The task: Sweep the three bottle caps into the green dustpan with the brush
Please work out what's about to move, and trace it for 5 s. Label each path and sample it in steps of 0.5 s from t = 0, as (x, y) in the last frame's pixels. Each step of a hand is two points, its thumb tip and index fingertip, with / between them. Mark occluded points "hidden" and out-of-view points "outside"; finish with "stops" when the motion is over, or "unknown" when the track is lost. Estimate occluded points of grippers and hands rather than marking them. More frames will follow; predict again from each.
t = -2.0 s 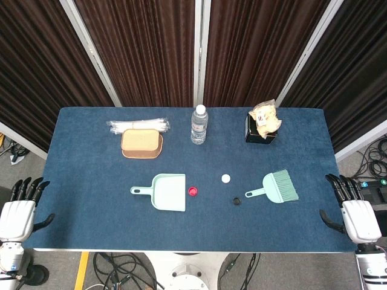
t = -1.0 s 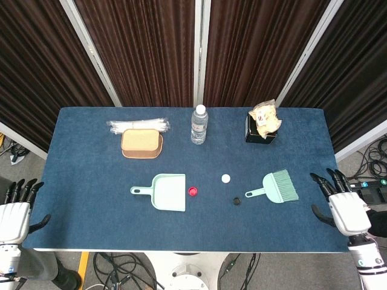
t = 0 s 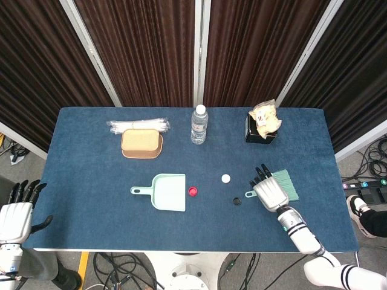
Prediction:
green hand brush: (276, 187) (276, 187) (276, 187) (277, 187) (276, 183) (269, 176) (268, 174) (269, 176) (269, 177) (266, 179) (255, 177)
left robot hand: (52, 216)/(46, 184) (52, 217)/(46, 185) (52, 218)/(46, 185) (53, 217)/(47, 184) (65, 211)/(63, 180) (91, 203)/(96, 175) (122, 203)/(129, 177) (138, 202)/(145, 178) (140, 199)/(147, 177) stops
right robot hand: (254, 194)/(250, 182) (250, 195)/(245, 183) (250, 195)/(244, 184) (251, 194)/(246, 184) (254, 191)/(248, 178) (258, 185)/(249, 166) (261, 184)/(251, 162) (263, 185)/(252, 163) (263, 186)/(252, 164) (260, 188)/(249, 167) (248, 185)/(238, 165)

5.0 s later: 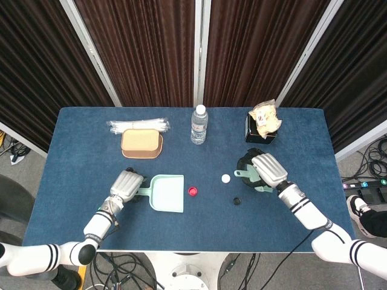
green dustpan: (161, 193) (163, 193) (164, 193) (165, 193) (168, 193) (171, 193) (174, 194) (176, 195) stops
green hand brush: (255, 177) (231, 178) (207, 191) (210, 196) (232, 197) (214, 195) (196, 194) (183, 192) (199, 195) (193, 202) (181, 196)
red bottle cap: (192, 192) (192, 192) (192, 192) hidden (193, 192) (195, 192) hidden hidden (179, 193) (180, 195) hidden
white bottle cap: (226, 178) hidden hidden hidden (201, 193) (203, 194) hidden hidden (183, 207) (183, 208) hidden
black bottle cap: (237, 201) (237, 201) (237, 201) hidden hidden hidden (198, 210) (198, 211) (197, 211) hidden hidden
left robot hand: (138, 199)/(146, 178) (141, 198)/(149, 178) (142, 198)/(150, 178) (143, 197)/(152, 178) (146, 196)/(155, 177) (149, 195)/(158, 177) (152, 196)/(161, 178) (154, 197)/(164, 179) (152, 198)/(161, 180) (153, 199)/(163, 181) (154, 201)/(164, 182)
right robot hand: (248, 185)/(238, 165) (223, 184)/(213, 167) (197, 194)/(190, 181) (202, 199)/(196, 186) (223, 200)/(218, 186) (203, 197)/(199, 184) (186, 194)/(183, 183) (173, 195)/(170, 184) (190, 198)/(187, 187) (184, 205)/(182, 195) (171, 199)/(168, 188)

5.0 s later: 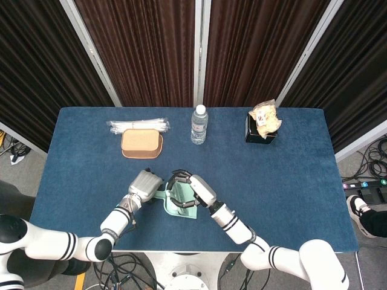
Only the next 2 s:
green hand brush: (181, 196) (203, 189) (234, 183) (246, 182) (247, 183)
left robot hand: (154, 201)/(164, 182) (152, 196)/(161, 176) (138, 185)/(143, 163) (103, 181)/(103, 156) (79, 187)/(76, 159)
right robot hand: (171, 199)/(168, 188) (192, 194)/(189, 182) (226, 192)/(219, 178) (242, 190)/(235, 168) (251, 185)/(244, 153)

